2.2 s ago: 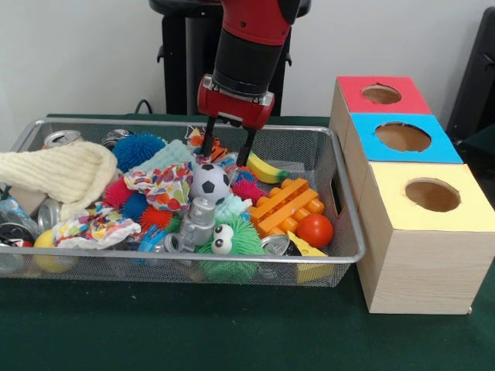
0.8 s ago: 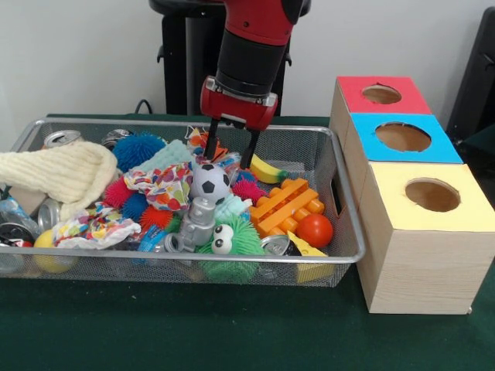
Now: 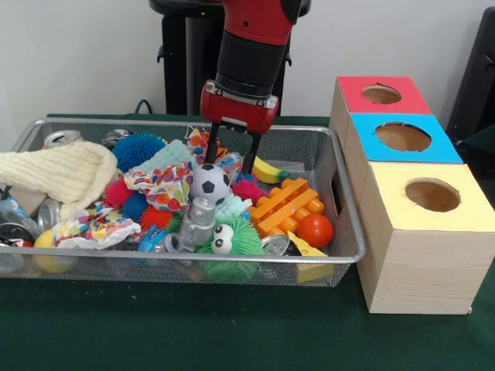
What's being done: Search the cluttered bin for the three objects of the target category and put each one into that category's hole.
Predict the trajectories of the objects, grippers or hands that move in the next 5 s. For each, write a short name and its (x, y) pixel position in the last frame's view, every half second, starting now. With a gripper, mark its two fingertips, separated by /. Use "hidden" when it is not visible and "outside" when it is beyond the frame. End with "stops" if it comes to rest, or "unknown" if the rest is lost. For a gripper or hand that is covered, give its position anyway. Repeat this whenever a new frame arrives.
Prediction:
gripper: (237, 171)/(210, 164) (239, 176)/(212, 171) (240, 181)/(214, 175) (235, 178)/(209, 173) (227, 178)/(201, 172) (215, 176)/(215, 176) (220, 177)/(220, 177) (220, 177)/(220, 177) (220, 177)/(220, 177) (227, 179)/(213, 176) (233, 180)/(207, 175)

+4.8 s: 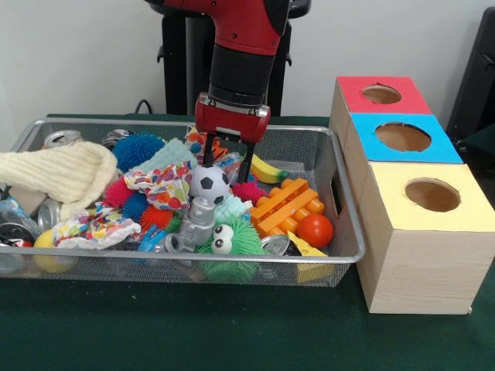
crushed clear plastic bottle: (224, 167) (224, 167) (226, 167) (228, 165) (227, 167) (226, 166) (226, 165) (227, 158) (220, 140) (226, 121) (238, 100)
gripper: (233, 180)/(207, 175) (233, 180)/(207, 175) (235, 177)/(209, 171) (239, 169)/(214, 164) (228, 165)/(220, 164) (223, 162)/(223, 162) (224, 161)/(224, 161) (224, 152)/(224, 152) (219, 135)/(219, 135) (223, 112)/(223, 112) (236, 87)/(236, 87)

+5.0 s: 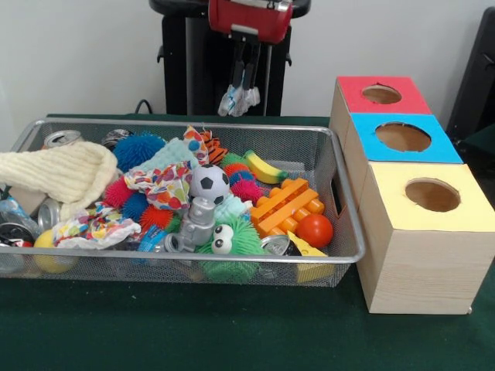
crushed clear plastic bottle: (238, 100) (249, 65) (267, 39) (286, 35) (311, 38) (342, 45) (344, 56) (337, 62) (347, 66) (372, 71) (371, 72)
gripper: (237, 85)/(237, 85) (245, 47)/(245, 47) (262, 17)/(262, 17) (284, 15)/(284, 15) (310, 19)/(310, 19) (350, 34)/(350, 34) (355, 46)/(355, 46) (340, 54)/(340, 54) (352, 56)/(352, 56) (381, 63)/(381, 63) (377, 64)/(377, 64)

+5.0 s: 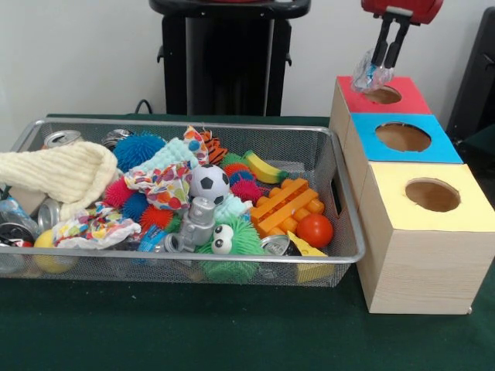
crushed clear plastic bottle: (372, 72) (363, 74) (362, 81) (368, 87) (373, 89) (379, 86) (386, 75) (396, 63) (409, 64) (414, 67) (407, 83)
gripper: (375, 63)/(375, 63) (366, 64)/(366, 64) (369, 74)/(369, 74) (379, 84)/(379, 84) (381, 84)/(381, 84) (387, 76)/(387, 76) (393, 58)/(393, 58) (407, 51)/(407, 51) (421, 51)/(421, 51) (417, 59)/(417, 59) (412, 74)/(412, 74)

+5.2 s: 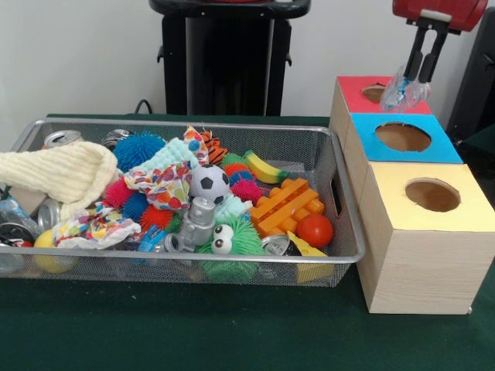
gripper: (411, 79)/(411, 79) (410, 80)/(410, 80) (410, 80)/(410, 80) (413, 81)/(407, 79) (426, 84)/(395, 76) (426, 84)/(395, 76) (425, 84)/(394, 77) (399, 84)/(367, 76) (330, 84)/(299, 76) (273, 90)/(244, 82) (255, 99)/(226, 92)

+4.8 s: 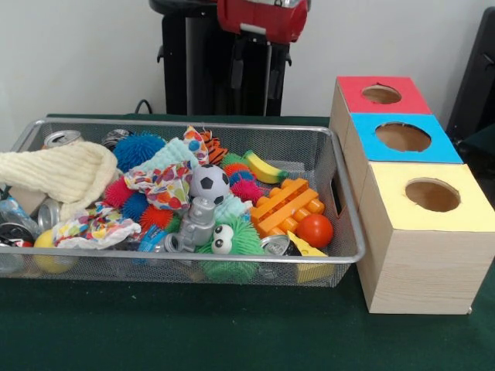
gripper: (262, 94)/(234, 87) (240, 105)/(212, 99) (230, 115)/(202, 110) (200, 106)/(173, 104) (189, 86)/(161, 84) (216, 73)/(186, 73) (196, 78)/(165, 80) (155, 102)/(124, 104) (158, 116)/(128, 118) (186, 131)/(156, 135) (196, 146)/(168, 150)

